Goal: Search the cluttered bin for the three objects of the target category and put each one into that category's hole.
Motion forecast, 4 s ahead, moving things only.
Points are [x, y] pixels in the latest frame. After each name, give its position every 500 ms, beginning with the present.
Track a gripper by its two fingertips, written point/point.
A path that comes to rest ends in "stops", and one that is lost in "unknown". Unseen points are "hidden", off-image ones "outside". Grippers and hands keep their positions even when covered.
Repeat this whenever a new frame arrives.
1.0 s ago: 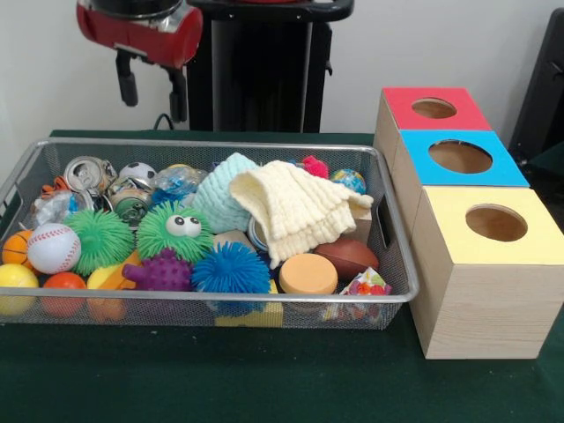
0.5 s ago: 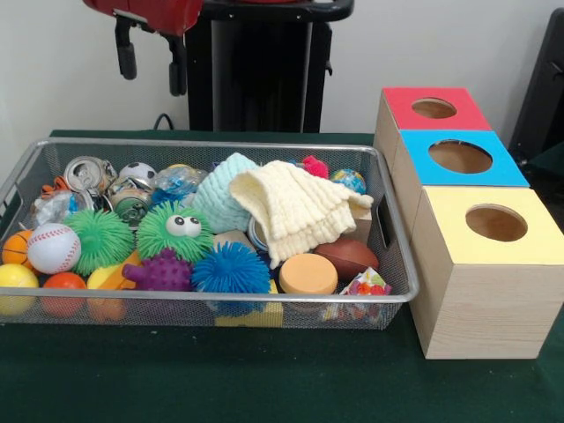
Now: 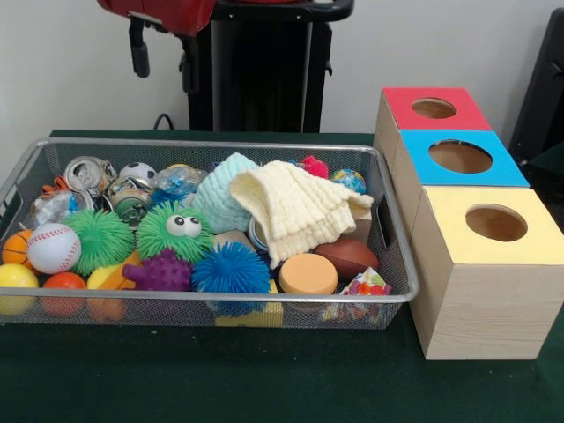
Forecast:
gripper: [176, 86]/[140, 75] [191, 65]/[156, 54] [210, 80]/[175, 70] [236, 130]/[201, 122] [237, 191]/[204, 183] [227, 220]/[195, 212] [223, 258]/[191, 250] [190, 250]/[158, 242] [138, 225]/[102, 213]

